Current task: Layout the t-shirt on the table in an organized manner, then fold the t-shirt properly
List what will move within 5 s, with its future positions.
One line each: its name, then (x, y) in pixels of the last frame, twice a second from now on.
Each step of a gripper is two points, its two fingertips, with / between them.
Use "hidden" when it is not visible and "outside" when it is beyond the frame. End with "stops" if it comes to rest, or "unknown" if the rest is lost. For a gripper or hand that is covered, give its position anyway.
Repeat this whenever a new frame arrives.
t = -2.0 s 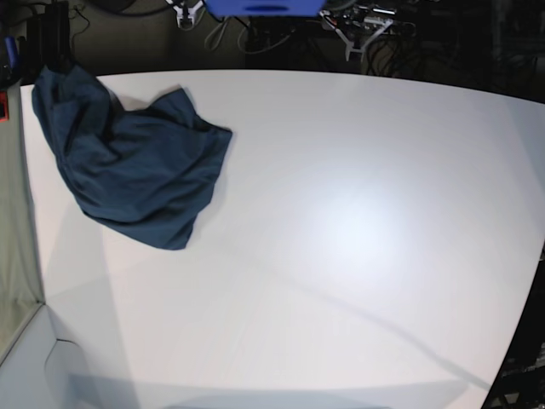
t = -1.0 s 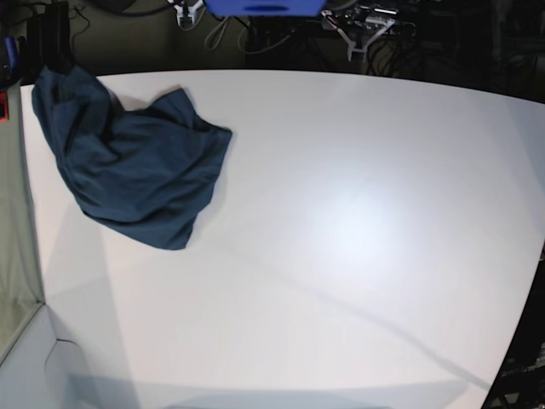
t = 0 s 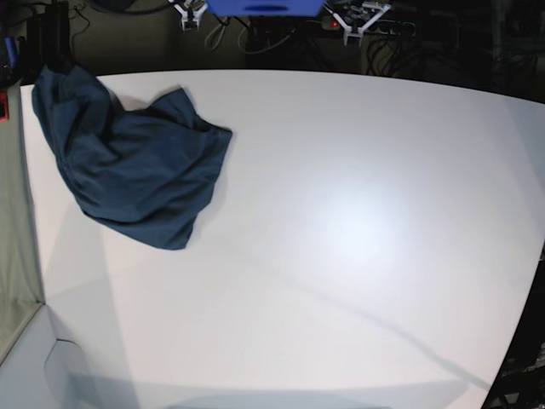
dark blue t-shirt: (134, 159) (134, 159) (134, 159) (134, 159) (134, 159) (134, 159) (134, 159) (135, 160) (141, 163) (258, 163) (284, 166)
robot's left gripper: (345, 10)/(345, 10) outside (370, 16)/(369, 16) (366, 54)/(366, 54) (330, 85)/(330, 85) (281, 134)/(252, 123) (239, 141)/(213, 127) (234, 152)/(211, 140) (255, 167)/(253, 166) (378, 237)/(376, 237) (416, 246)/(414, 246)
robot's right gripper: outside outside (148, 36)/(147, 36) (142, 97)/(141, 97) (185, 107)/(163, 111) (166, 108)/(141, 112) (166, 108)/(142, 112) (163, 109)/(138, 113) (161, 110)/(137, 115) (161, 111)/(136, 116) (160, 125)/(136, 130)

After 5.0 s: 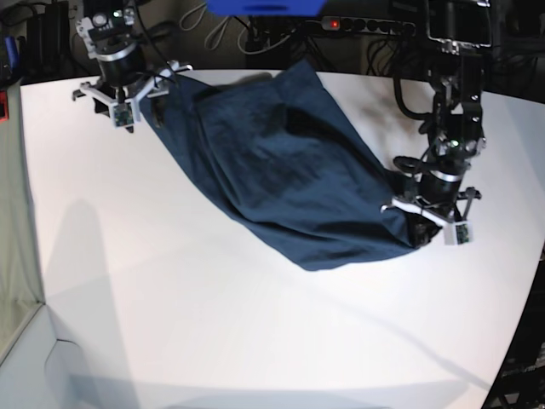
dark blue t-shirt: (284, 166) (294, 169) (316, 191) (314, 285) (289, 288) (295, 273) (295, 272) (284, 271) (277, 261) (270, 228) (268, 214)
robot's left gripper: (416, 246)/(414, 246) (423, 247)/(421, 247) (442, 275)/(440, 275) (457, 374)/(456, 375) (423, 343)/(421, 344) (413, 235)/(382, 236) (431, 308)/(401, 320) (361, 283)/(357, 283) (346, 281)/(343, 281) (272, 167)/(270, 165) (266, 183)/(238, 151)
robot's right gripper: (160, 125)/(136, 130) (174, 114)/(151, 119) (161, 139)/(159, 139) (146, 300)/(144, 300) (143, 304)/(141, 304) (145, 256)/(144, 256) (148, 242)/(146, 242) (149, 239)/(147, 239) stops

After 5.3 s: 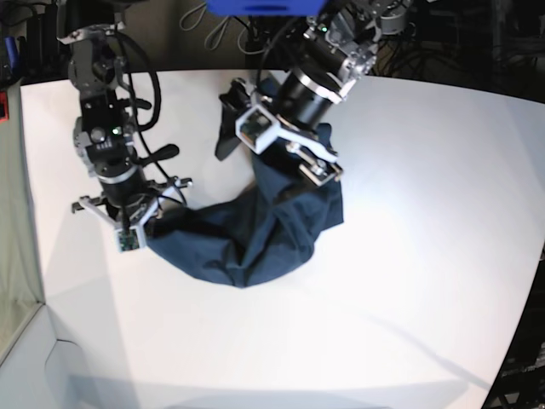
dark blue t-shirt: (267, 209) (267, 205) (267, 204) (267, 204) (267, 204) (267, 204) (266, 202) (266, 199) (269, 194) stops
robot's left gripper: (274, 204)/(231, 161) (362, 217)/(315, 204) (369, 199)/(326, 191) (353, 188)/(340, 186) (358, 192)/(332, 190) (346, 199)/(320, 197) (324, 202)/(322, 202) (328, 204)/(326, 204) (347, 172)/(317, 166) (337, 183)/(319, 178) (326, 178)/(324, 178)

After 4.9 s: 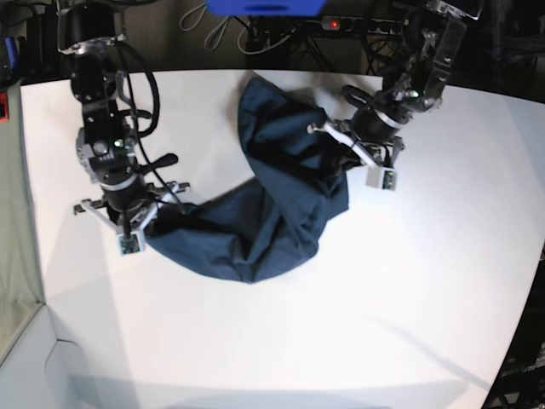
dark blue t-shirt: (269, 194) (281, 207) (284, 266) (313, 246) (319, 260) (320, 286) (323, 275) stops
robot's left gripper: (325, 176)/(324, 176) (356, 267)/(355, 266) (465, 340)/(464, 340) (521, 286)/(520, 287) (525, 314)/(524, 315) (510, 336)/(508, 339) (496, 288)/(467, 308) (474, 243)/(447, 265) (480, 240)/(457, 265) (479, 249)/(457, 276) (447, 263)/(446, 264)
robot's right gripper: (147, 237)/(145, 237) (117, 255)/(116, 255) (63, 304)/(61, 304) (56, 295)/(55, 294) (83, 346)/(81, 346) (116, 353)/(114, 353) (122, 317)/(101, 316) (142, 259)/(120, 259) (142, 241)/(120, 241) stops

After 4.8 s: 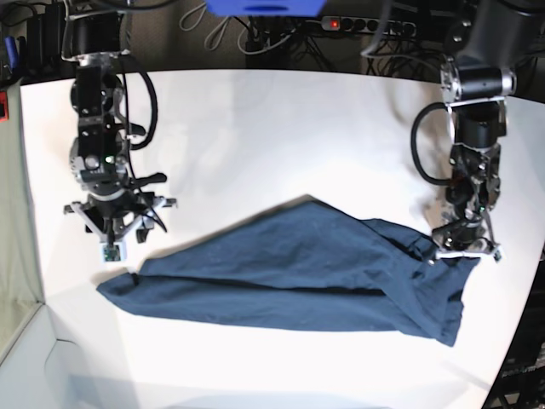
dark blue t-shirt: (319, 276) (327, 275) (349, 273) (356, 262) (353, 255) stops
robot's left gripper: (455, 259)/(447, 266) (465, 298)/(465, 299) (493, 352)/(493, 353) (492, 337)/(490, 340) (498, 323)/(491, 330) (501, 260)/(494, 267) (461, 226)/(456, 236) (450, 243)/(445, 254) (444, 240)/(439, 251) (443, 241)/(438, 252) (442, 244)/(438, 256)
robot's right gripper: (142, 241)/(120, 242) (143, 240)/(121, 241) (144, 242)/(122, 242) (177, 227)/(155, 231) (182, 225)/(160, 230) stops

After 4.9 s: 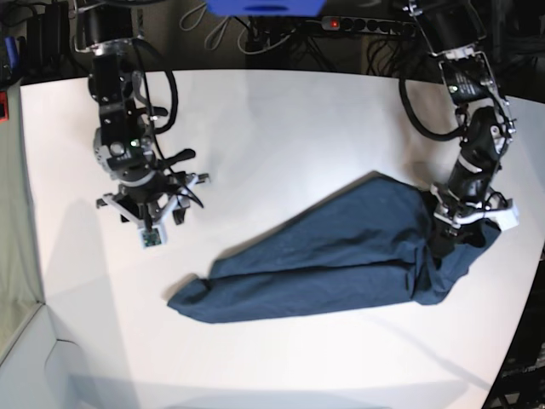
dark blue t-shirt: (353, 255) (353, 255) (353, 255) (353, 255) (351, 256) (364, 282) (387, 299) (390, 298) (385, 292) (381, 290) (370, 286)
robot's left gripper: (444, 245)/(439, 257) (443, 247)/(439, 259) (461, 243)/(459, 252) (461, 251)/(460, 260) (473, 284)/(473, 284) (485, 395)/(484, 396) outside outside outside outside (403, 376)/(402, 377)
robot's right gripper: (181, 223)/(159, 227) (180, 223)/(158, 227) (180, 223)/(158, 228) (181, 223)/(159, 227) (181, 222)/(159, 227) (181, 226)/(159, 230) (198, 233)/(175, 239) (264, 209)/(242, 218) (338, 216)/(301, 235) (368, 201)/(337, 226) (371, 209)/(339, 234)

